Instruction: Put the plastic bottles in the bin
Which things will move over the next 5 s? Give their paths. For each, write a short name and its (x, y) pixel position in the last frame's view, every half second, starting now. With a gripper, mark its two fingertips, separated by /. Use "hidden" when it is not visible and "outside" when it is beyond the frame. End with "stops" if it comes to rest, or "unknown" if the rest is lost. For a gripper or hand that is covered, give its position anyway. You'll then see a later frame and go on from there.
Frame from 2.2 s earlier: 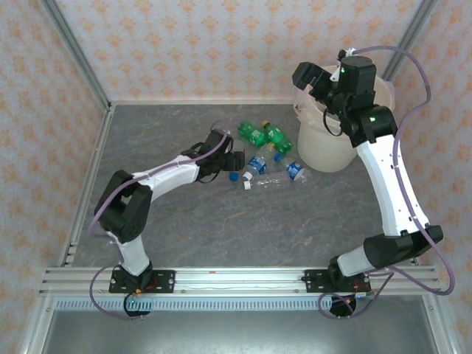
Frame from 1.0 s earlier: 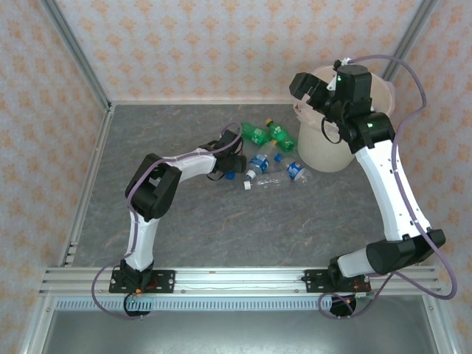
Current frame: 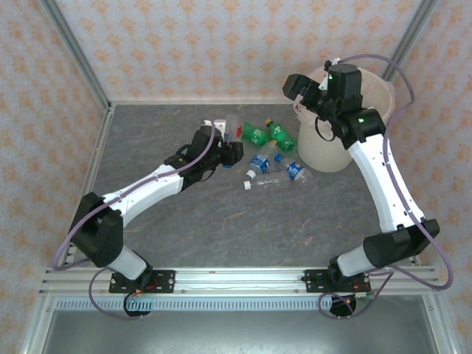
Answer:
clear bottle with red and blue label: (232, 138) (236, 128) (239, 128) (239, 127) (242, 125) (273, 107) (329, 84) (348, 95) (342, 112) stops
robot's left gripper: (226, 145)/(239, 146) (232, 135)/(245, 137) (235, 136)/(248, 139) (235, 135)/(248, 137) (230, 135)/(251, 141) (219, 132)/(243, 137) (216, 137)/(240, 141) (215, 137)/(240, 141) (214, 139)/(239, 143) (219, 148)/(239, 151) (230, 172)/(244, 177)
robot's right gripper: (289, 84)/(314, 96) (244, 101)/(262, 105) (233, 108)/(249, 112) (229, 112)/(243, 116) (231, 113)/(241, 116) (271, 87)/(281, 93) (340, 60)/(351, 69) (368, 66)/(380, 76) (361, 65)/(386, 85) (347, 63)/(373, 81) (297, 97)/(325, 107)

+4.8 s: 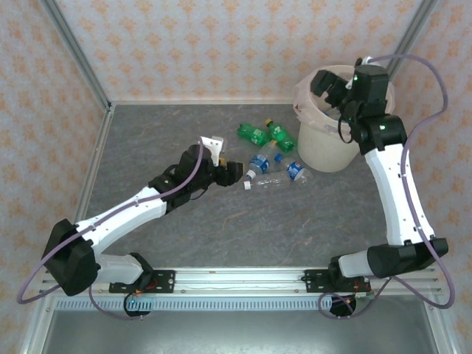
clear unlabelled bottle with white cap: (269, 181) (269, 181) (269, 180) (270, 179) (270, 177) (270, 174) (267, 164) (263, 147) (262, 134) (268, 126) (274, 119)
robot's left gripper: (225, 160)/(241, 164) (232, 180)/(246, 185) (243, 179)/(256, 186) (248, 181)/(260, 188) (248, 188)/(260, 196) (253, 190)/(259, 194) (252, 185)/(257, 189) (249, 170)/(254, 173) (250, 157)/(256, 159) (253, 154)/(259, 157) (246, 150)/(266, 159)
robot's right gripper: (321, 78)/(348, 92) (292, 100)/(320, 109) (292, 101)/(319, 110) (292, 101)/(320, 110) (292, 100)/(320, 110) (292, 100)/(320, 110) (290, 99)/(317, 110) (277, 98)/(298, 108) (265, 111)/(282, 121) (256, 117)/(267, 125) (258, 112)/(267, 118)

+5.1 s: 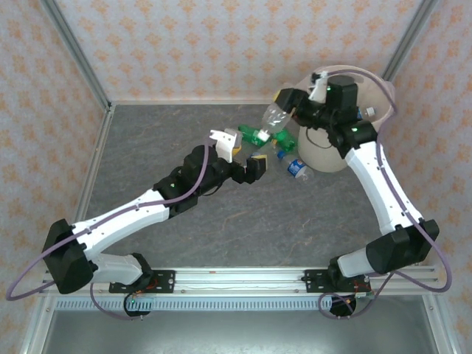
clear unlabelled bottle with white cap: (276, 117) (341, 86) (355, 90) (345, 107) stops
robot's left gripper: (241, 146)/(265, 156) (233, 148)/(258, 157) (230, 148)/(255, 157) (227, 149)/(253, 157) (216, 147)/(243, 150) (198, 149)/(225, 148) stops
robot's right gripper: (275, 98)/(284, 105) (359, 57)/(368, 70) (367, 61)/(386, 80) (350, 66)/(376, 84) (284, 99)/(315, 104) (260, 139)/(289, 137) (266, 168)/(291, 160) (272, 172)/(292, 163) (280, 172)/(298, 164) (282, 171)/(300, 164) (286, 169)/(303, 163)

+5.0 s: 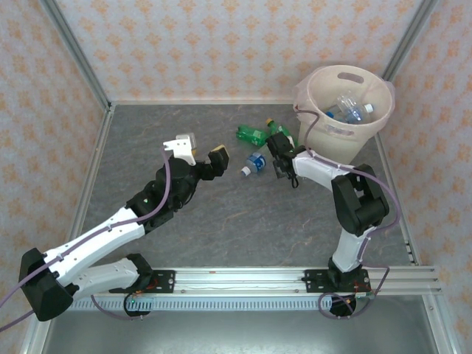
blue-label bottle with blue cap: hidden hidden (283, 173) (281, 173) (282, 173) (285, 166) (289, 152) hidden hidden hidden hidden
robot's left gripper: (195, 148)/(221, 147) (191, 149)/(218, 148) (191, 151)/(218, 149) (190, 151)/(217, 149) (189, 151)/(216, 149) (189, 151)/(216, 149) (191, 152)/(217, 150) (194, 153)/(220, 152) (197, 154)/(223, 153) (200, 154)/(226, 154) (215, 161)/(240, 163)
robot's right gripper: (285, 169)/(303, 163) (285, 169)/(302, 164) (274, 176)/(292, 171) (276, 168)/(293, 165) (276, 172)/(292, 170) (281, 173)/(293, 173) (282, 151)/(295, 152) (296, 93)/(310, 95) (350, 77)/(362, 83) (329, 77)/(355, 90) (329, 67)/(357, 80)

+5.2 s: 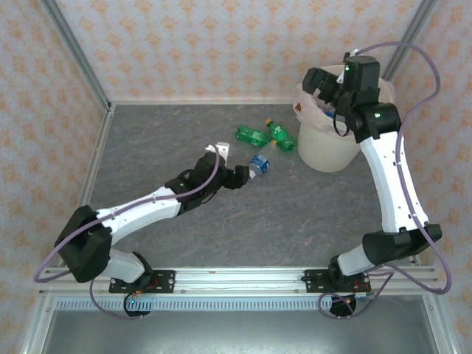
blue-label bottle with white cap: (260, 161) (261, 161) (262, 161) (262, 162) (258, 164) (255, 150) (255, 130) (256, 121) (259, 118) (300, 97) (332, 85)
robot's left gripper: (224, 164)/(245, 167) (242, 166)/(257, 170) (248, 168)/(262, 174) (250, 175)/(260, 179) (246, 181)/(252, 183) (247, 172)/(253, 174) (249, 149)/(255, 150) (253, 144)/(259, 145) (254, 145)/(261, 146) (243, 137)/(265, 143) (231, 145)/(254, 150)
robot's right gripper: (312, 77)/(340, 89) (299, 96)/(327, 107) (301, 95)/(329, 106) (301, 96)/(328, 108) (300, 101)/(326, 113) (289, 98)/(312, 110) (268, 107)/(284, 117) (248, 117)/(262, 124) (250, 115)/(261, 120) (291, 84)/(302, 92) (346, 66)/(357, 77)

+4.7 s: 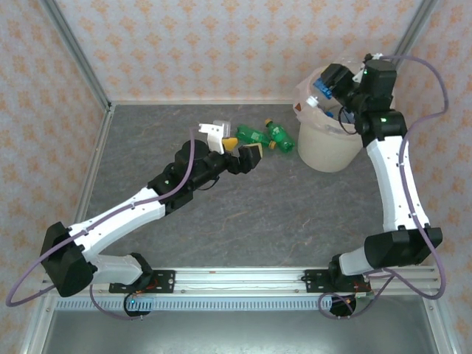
blue-label bottle with white cap: (330, 82) (333, 90) (336, 99) (334, 106) hidden hidden hidden hidden hidden hidden hidden
green bottle with yellow cap: (254, 136) (254, 136) (254, 136) (254, 136) (254, 136) (255, 137) (249, 138) (248, 137) (251, 139) (250, 140) (246, 143)
robot's left gripper: (237, 140)/(259, 145) (226, 146)/(250, 150) (217, 147)/(241, 146) (223, 144)/(245, 136) (235, 145)/(254, 134) (243, 138)/(261, 127) (238, 143)/(254, 133) (233, 149)/(251, 143) (233, 155)/(250, 153) (240, 157)/(251, 157) (239, 160)/(245, 160)
robot's right gripper: (326, 72)/(337, 82) (344, 68)/(357, 79) (334, 69)/(357, 86) (311, 73)/(337, 87) (290, 87)/(317, 97) (291, 87)/(319, 98) (290, 87)/(318, 98) (289, 87)/(317, 97) (289, 91)/(316, 101) (292, 93)/(319, 104) (290, 95)/(317, 106)

